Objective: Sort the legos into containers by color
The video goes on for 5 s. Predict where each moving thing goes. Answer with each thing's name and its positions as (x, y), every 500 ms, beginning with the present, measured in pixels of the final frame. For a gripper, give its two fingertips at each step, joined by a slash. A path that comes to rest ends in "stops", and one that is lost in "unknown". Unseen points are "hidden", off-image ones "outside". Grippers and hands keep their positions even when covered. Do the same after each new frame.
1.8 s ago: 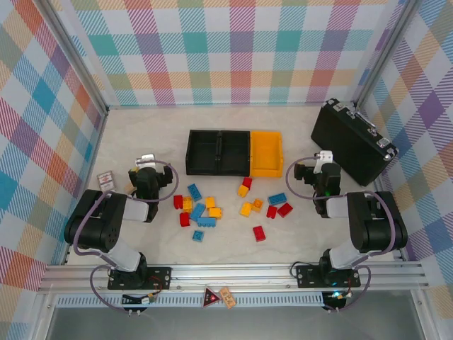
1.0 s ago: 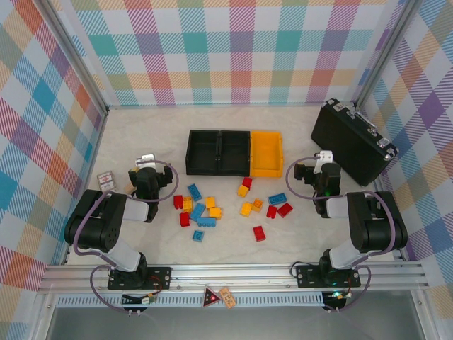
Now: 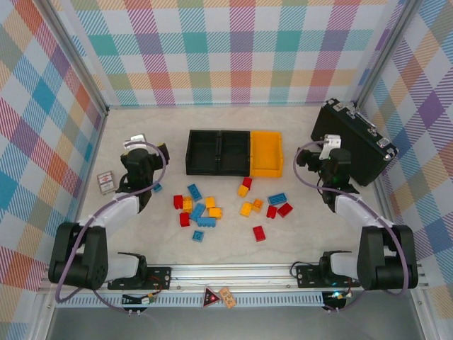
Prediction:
small yellow square lego: (258, 205) (258, 205) (258, 205) (258, 205) (258, 205) (258, 205) (258, 184) (259, 163) (259, 147) stops
robot's left gripper: (133, 152)/(158, 146) (154, 167)/(170, 157) (183, 196)/(198, 191) (196, 208)/(211, 206) (198, 212)/(213, 210) (199, 215)/(214, 214) (202, 209)/(218, 207) (203, 208)/(218, 206) (202, 208)/(218, 206) (196, 205)/(212, 202) (194, 207)/(210, 205)
robot's right gripper: (303, 148)/(327, 150) (297, 153)/(311, 162) (283, 185)/(297, 192) (263, 206)/(278, 209) (251, 202)/(264, 205) (255, 201)/(261, 202) (259, 169)/(266, 170) (261, 149)/(267, 151) (259, 146)/(269, 148) (261, 145)/(272, 148) (255, 180)/(268, 181)

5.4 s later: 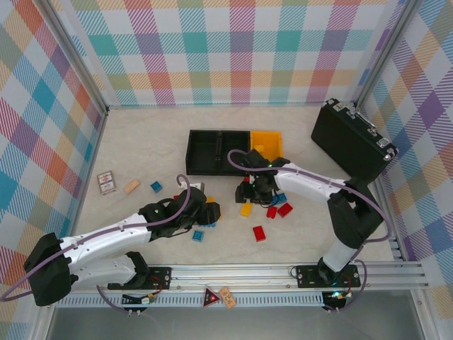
yellow rectangular lego: (246, 209) (254, 190) (261, 172) (269, 153) (268, 149) stops
red rectangular lego: (259, 233) (259, 233) (259, 233) (259, 233) (259, 233) (259, 233) (259, 233) (259, 233) (259, 233) (256, 228) (246, 203)
robot's left gripper: (201, 210)/(216, 209) (199, 214)/(215, 213) (203, 212)/(218, 211) (220, 202)/(235, 201) (220, 202)/(235, 202) (220, 202)/(235, 201) (217, 202)/(233, 201) (213, 210)/(228, 209) (205, 220)/(219, 219) (204, 225)/(219, 224) (201, 221)/(217, 219)
robot's right gripper: (241, 201)/(255, 202) (242, 209)/(249, 209) (246, 192)/(252, 192) (266, 151)/(272, 152) (266, 146)/(272, 146) (264, 146)/(274, 147) (268, 150)/(281, 151) (268, 186)/(282, 187) (253, 223)/(267, 221) (254, 232)/(261, 231) (239, 202)/(246, 201)

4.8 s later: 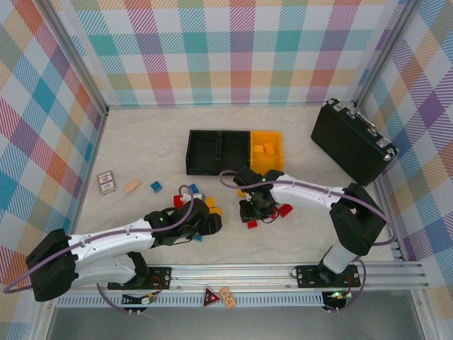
red rectangular lego: (251, 220) (237, 176) (234, 169) (230, 162) (228, 159) stops
robot's left gripper: (203, 223)/(218, 222) (198, 208)/(213, 204) (198, 199)/(213, 194) (196, 200)/(211, 196) (193, 202)/(208, 197) (186, 207)/(201, 201) (175, 216)/(190, 211) (175, 220)/(188, 216) (180, 220)/(187, 218) (180, 213)/(187, 211) (210, 180)/(216, 179)
robot's right gripper: (247, 220)/(254, 218) (233, 175)/(240, 174) (232, 155)/(239, 155) (228, 154)/(238, 154) (231, 153)/(241, 153) (236, 169)/(247, 169) (242, 193)/(253, 192) (232, 211)/(242, 209) (231, 210)/(241, 209) (231, 210)/(241, 209) (252, 192)/(262, 194)

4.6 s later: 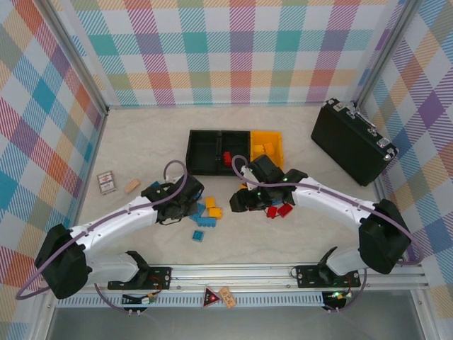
robot's left gripper: (183, 207)/(189, 206) (217, 175)/(223, 174) (236, 159)/(241, 159) (232, 157)/(240, 156) (228, 155)/(238, 154) (213, 167)/(225, 166) (174, 182)/(186, 178) (150, 191)/(164, 182) (149, 190)/(160, 183) (153, 187)/(159, 183) (159, 179)/(166, 176)
robot's right gripper: (232, 208)/(243, 206) (254, 194)/(265, 196) (259, 199)/(270, 201) (260, 197)/(271, 200) (261, 197)/(272, 199) (250, 198)/(261, 199) (227, 202)/(238, 200) (218, 202)/(230, 198) (219, 202)/(231, 198) (221, 203)/(233, 199) (223, 200)/(236, 197)

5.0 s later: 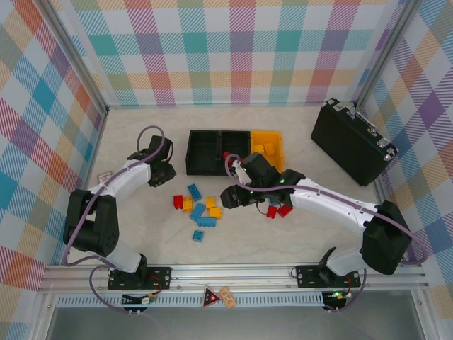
blue rectangular lego: (194, 192) (194, 192) (194, 192) (194, 192) (194, 192) (194, 192) (194, 192) (195, 192) (197, 182) (201, 160) (204, 156)
robot's left gripper: (160, 179)/(166, 176) (189, 155)/(196, 153) (198, 155)/(206, 153) (198, 154)/(208, 152) (194, 160)/(206, 158) (187, 185)/(201, 180) (187, 191)/(200, 186) (192, 189)/(198, 188) (192, 182)/(198, 180) (197, 152)/(203, 151) (201, 152)/(207, 151)
robot's right gripper: (224, 200)/(236, 197) (229, 200)/(242, 197) (234, 198)/(246, 196) stops

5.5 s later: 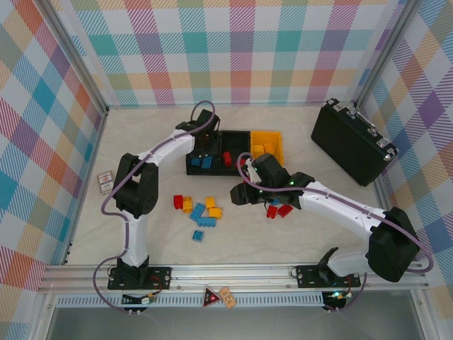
small yellow lego: (210, 202) (210, 202) (210, 202) (210, 202) (210, 202) hidden hidden hidden hidden (267, 164) (268, 163)
robot's left gripper: (200, 153)/(212, 152) (200, 152)/(213, 150) (201, 180)/(214, 179) (204, 200)/(217, 198) (207, 201)/(214, 200) (214, 191)/(221, 190) (243, 168)/(249, 168) (261, 153)/(268, 153) (260, 157)/(268, 157) (260, 156)/(272, 156) (248, 160)/(261, 161)
robot's right gripper: (233, 197)/(245, 195) (234, 198)/(246, 196) (235, 200)/(248, 197) (235, 200)/(248, 198) (237, 203)/(250, 200) (245, 197)/(258, 196) (269, 189)/(283, 191) (278, 192)/(292, 196) (278, 192)/(292, 196) (278, 192)/(292, 196) (277, 195)/(291, 200)

